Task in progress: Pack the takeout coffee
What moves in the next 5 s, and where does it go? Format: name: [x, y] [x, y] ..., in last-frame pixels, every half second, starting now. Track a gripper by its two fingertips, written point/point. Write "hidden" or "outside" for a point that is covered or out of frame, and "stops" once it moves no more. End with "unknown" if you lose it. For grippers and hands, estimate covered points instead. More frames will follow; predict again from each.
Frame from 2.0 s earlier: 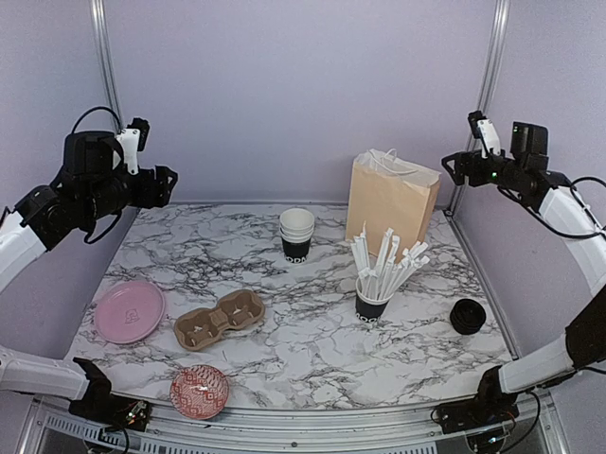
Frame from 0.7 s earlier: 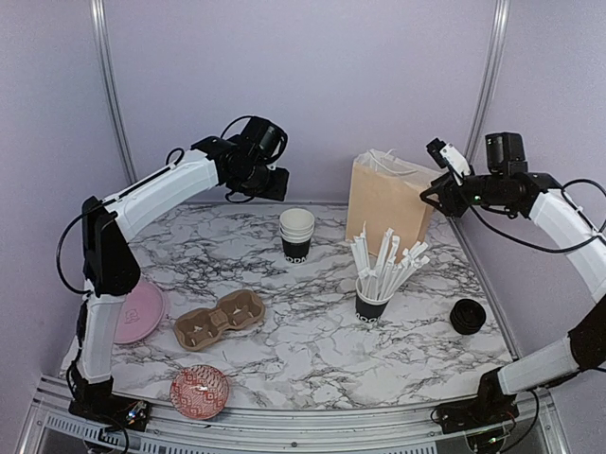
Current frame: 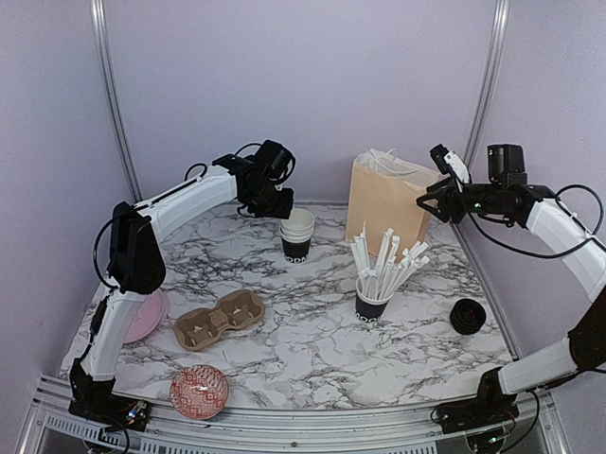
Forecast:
stack of black paper cups: [296, 236] [296, 236] [294, 236] [292, 236] [243, 216] [221, 228] [228, 234] [231, 235] [229, 242] [229, 242] [235, 221]
single black paper cup: [296, 231] [296, 231] [294, 230] [292, 230] [243, 210] [222, 222] [228, 228] [231, 228] [230, 236] [230, 236] [235, 214]
robot's left gripper: [272, 213]/[286, 214] [273, 213]/[283, 213] [277, 218]/[284, 218] [276, 216]/[277, 217] [228, 196]/[229, 196] [208, 206]/[208, 206] [214, 211]/[214, 211] [218, 211]/[218, 211] [216, 217]/[221, 218] [217, 217]/[217, 217] [219, 198]/[219, 198]

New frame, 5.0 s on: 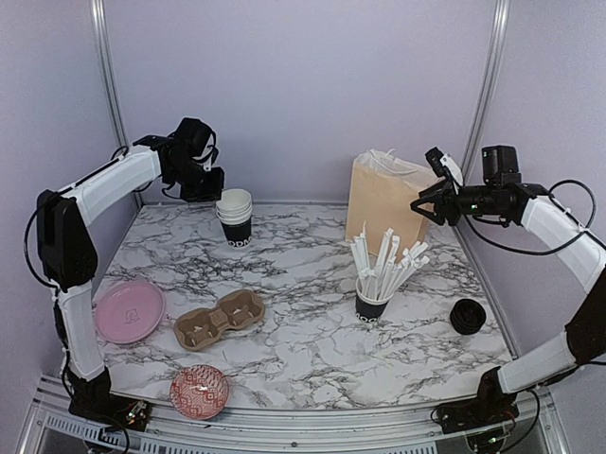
stack of black paper cups: [236, 219] [239, 224] [239, 236] [262, 249] [278, 262] [277, 263] [276, 257] [267, 229] stops
single black paper cup: [235, 213] [237, 218] [238, 229] [262, 242] [277, 255] [277, 255] [276, 251] [268, 224] [269, 223] [270, 218] [272, 216]
robot's left gripper: [218, 198]/[218, 198] [218, 200]/[218, 200] [216, 215]/[216, 214] [254, 221]/[254, 221] [268, 228]/[268, 228] [269, 229]/[269, 229] [212, 212]/[242, 214] [231, 222]/[252, 212] [245, 221]/[263, 211] [240, 217]/[258, 205] [249, 218]/[260, 211]
robot's right gripper: [411, 206]/[419, 197] [409, 208]/[417, 198] [354, 195]/[358, 182] [283, 246]/[281, 229] [281, 252]/[278, 236] [283, 256]/[282, 252] [278, 249]/[278, 249] [269, 218]/[269, 218] [268, 221]/[269, 221] [270, 215]/[270, 215] [269, 214]/[270, 214]

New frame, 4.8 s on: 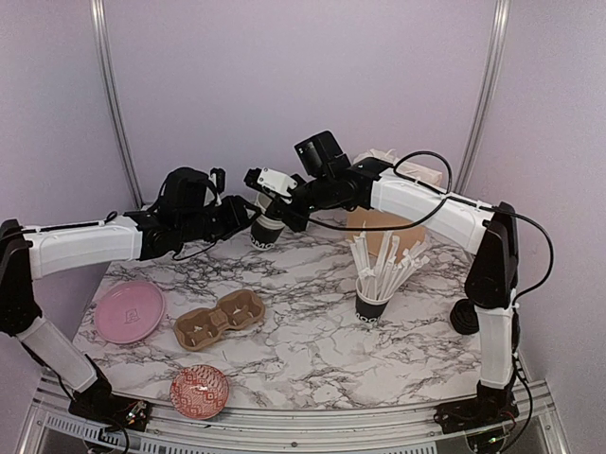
stack of black paper cups: [267, 228] [272, 229] [274, 233] [274, 238] [275, 242] [275, 242] [275, 242] [275, 242] [275, 242] [258, 239] [202, 231]
single black paper cup: [271, 216] [275, 216] [283, 244] [293, 284] [303, 320] [310, 327] [317, 334] stops
robot's left gripper: [247, 219]/[259, 211] [251, 218]/[263, 211] [246, 227]/[260, 219] [235, 228]/[256, 220] [208, 205]/[236, 202] [216, 217]/[242, 216] [224, 216]/[250, 216] [247, 224]/[266, 224] [258, 226]/[264, 226] [240, 223]/[241, 223] [186, 218]/[186, 218]
robot's right gripper: [270, 214]/[270, 213] [271, 214]/[272, 213] [272, 213]/[272, 213] [283, 198]/[283, 197] [316, 331]/[316, 331] [322, 345]/[321, 343] [321, 317]/[313, 293] [370, 222]/[372, 202] [380, 220]/[384, 202] [382, 218]/[385, 200] [425, 210]/[432, 200]

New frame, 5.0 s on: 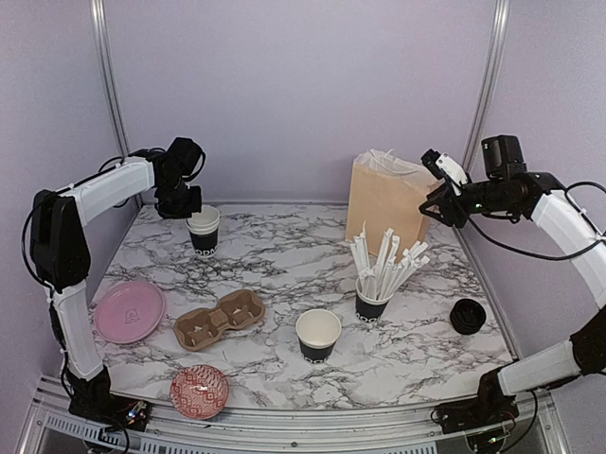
stack of black paper cups: [203, 230] [197, 240] [196, 242] [196, 242] [196, 242] [196, 242] [196, 242] [196, 242] [196, 242] [196, 242] hidden
black plastic lid: [468, 314] [468, 314] [468, 314] [468, 314] [468, 314] [468, 313] [467, 312] [466, 310] [465, 275] [461, 183] [415, 167]
robot's left gripper: [187, 216]/[187, 216] [171, 226]/[189, 224] [175, 199]/[198, 196] [182, 202]/[205, 201] [185, 204]/[209, 204] [187, 204]/[210, 205] [189, 206]/[213, 207] [189, 207]/[213, 208] [192, 207]/[216, 208] [248, 192]/[273, 200] [290, 163]/[318, 178]
robot's right gripper: [421, 209]/[428, 199] [454, 273]/[463, 263] [464, 327]/[470, 315] [463, 331]/[467, 321] [462, 328]/[465, 322] [463, 317]/[465, 314] [460, 322]/[464, 317] [460, 322]/[462, 319] [462, 298]/[463, 297] [460, 195]/[461, 194] [389, 185]/[389, 185]

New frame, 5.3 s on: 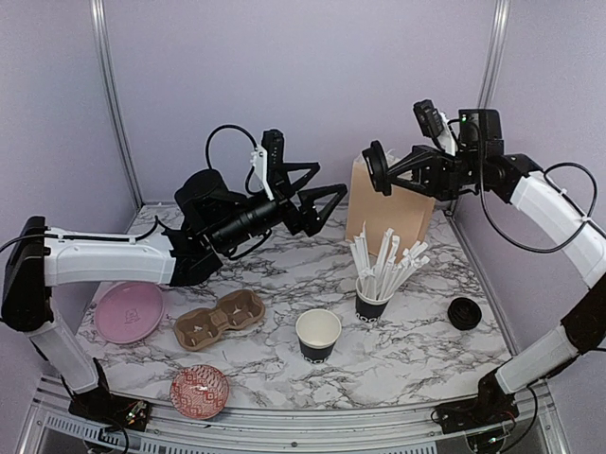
black plastic lid: [377, 168] [374, 172] [374, 175] [365, 189] [339, 219] [319, 260] [313, 305] [316, 319] [319, 319] [320, 321] [322, 324]
robot's left gripper: [318, 168]/[345, 189] [347, 162]/[370, 188] [359, 165]/[379, 188] [363, 167]/[379, 187] [335, 189]/[354, 208] [303, 255]/[322, 277] [308, 290]/[323, 314] [309, 307]/[322, 332] [314, 301]/[328, 326] [316, 304]/[330, 330] [318, 303]/[336, 339]
robot's right gripper: [387, 178]/[386, 177] [384, 181]/[383, 180] [383, 183]/[382, 182] [385, 185]/[381, 184] [441, 188]/[442, 181] [434, 271]/[440, 259] [411, 317]/[411, 300] [407, 323]/[406, 306] stops

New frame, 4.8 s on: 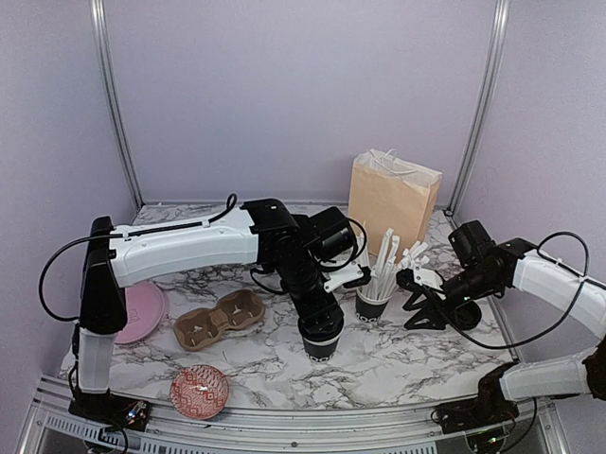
robot's left gripper: [317, 305]/[331, 333] [313, 296]/[332, 335] [282, 279]/[309, 299] [302, 292]/[325, 295] [302, 308]/[321, 311] [308, 309]/[326, 313] [302, 307]/[329, 313] [272, 308]/[303, 310] [284, 329]/[311, 327] [289, 337]/[314, 336] [287, 341]/[312, 340]
robot's right gripper: [406, 327]/[405, 309] [405, 326]/[404, 309] [392, 346]/[387, 329] [352, 340]/[347, 327] [345, 337]/[342, 328] [337, 342]/[335, 337] [334, 342]/[329, 332] [339, 339]/[329, 312] [335, 340]/[324, 311] [332, 337]/[322, 312] [329, 336]/[320, 312]

